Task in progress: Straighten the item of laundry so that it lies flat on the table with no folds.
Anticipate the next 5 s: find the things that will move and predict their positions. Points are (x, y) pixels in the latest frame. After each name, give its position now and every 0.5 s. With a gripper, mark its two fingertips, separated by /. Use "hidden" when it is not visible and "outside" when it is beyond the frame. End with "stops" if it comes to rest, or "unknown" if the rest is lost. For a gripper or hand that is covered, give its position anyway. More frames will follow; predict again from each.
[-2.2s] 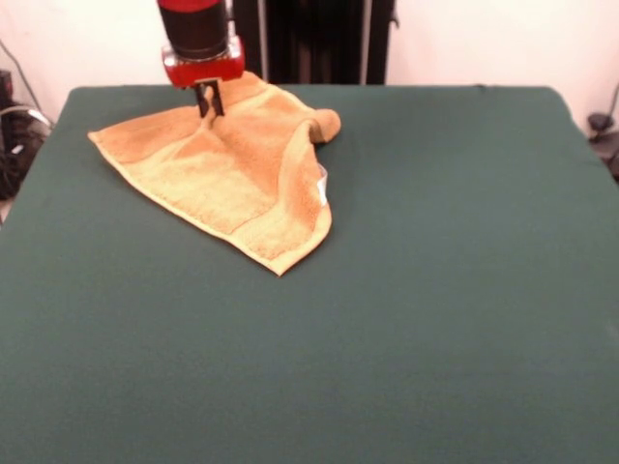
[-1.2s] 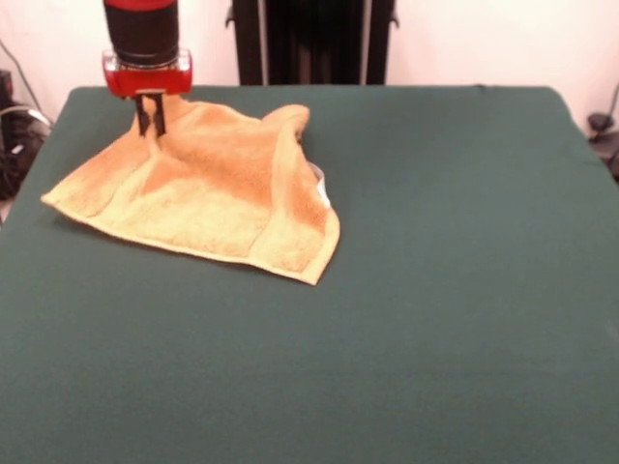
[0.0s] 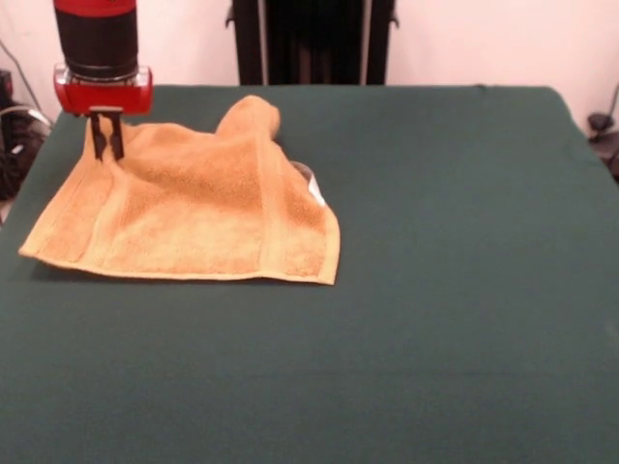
orange towel: (188, 204) (182, 210) (176, 215) (171, 220) (165, 226) (160, 229) (159, 230) stops
gripper: (114, 154)/(114, 154) (102, 163)/(102, 163) (90, 172)/(90, 172) (78, 179)/(78, 179) (68, 185)/(67, 185) (58, 187)/(55, 186) (72, 187)/(32, 185) (70, 184)/(29, 182) (124, 171)/(86, 172) (199, 175)/(164, 178) (243, 194)/(211, 196)

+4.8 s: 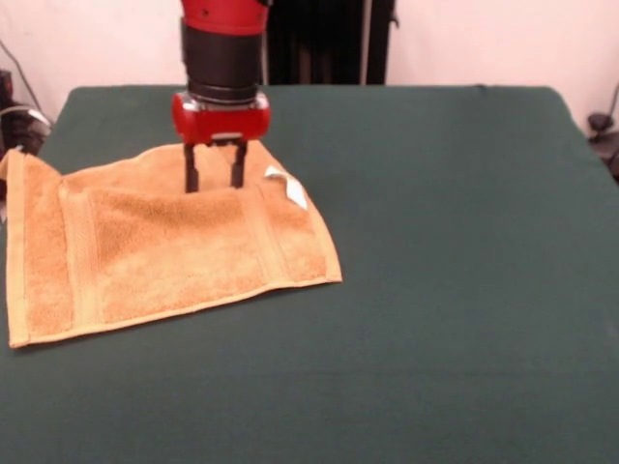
orange towel: (157, 233) (157, 234) (157, 235) (157, 235) (157, 235) (157, 235) (157, 235) (162, 232) (213, 217) (229, 210) (234, 208)
gripper: (233, 185)/(201, 188) (241, 195)/(208, 194) (240, 197)/(207, 193) (240, 196)/(207, 190) (240, 195)/(208, 185) (240, 194)/(209, 182) (240, 193)/(210, 182) (247, 190)/(216, 180) (291, 175)/(261, 166) (310, 163)/(280, 155) (307, 163)/(277, 156)

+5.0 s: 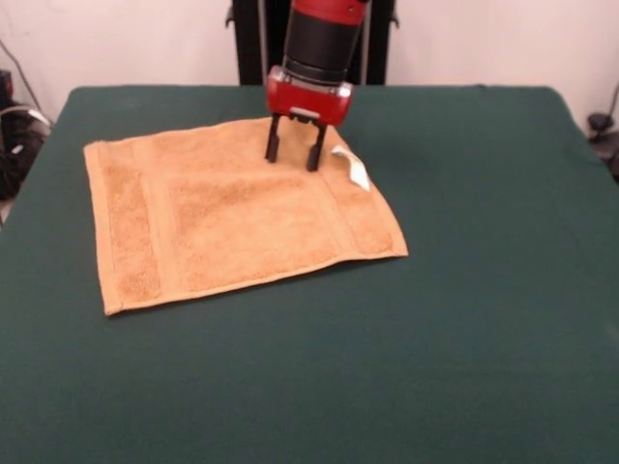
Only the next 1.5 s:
orange towel: (234, 208) (226, 202) (210, 192) (210, 192)
gripper: (307, 163)/(277, 156) (280, 154)/(250, 148) (235, 128)/(206, 123) (206, 108)/(178, 103)

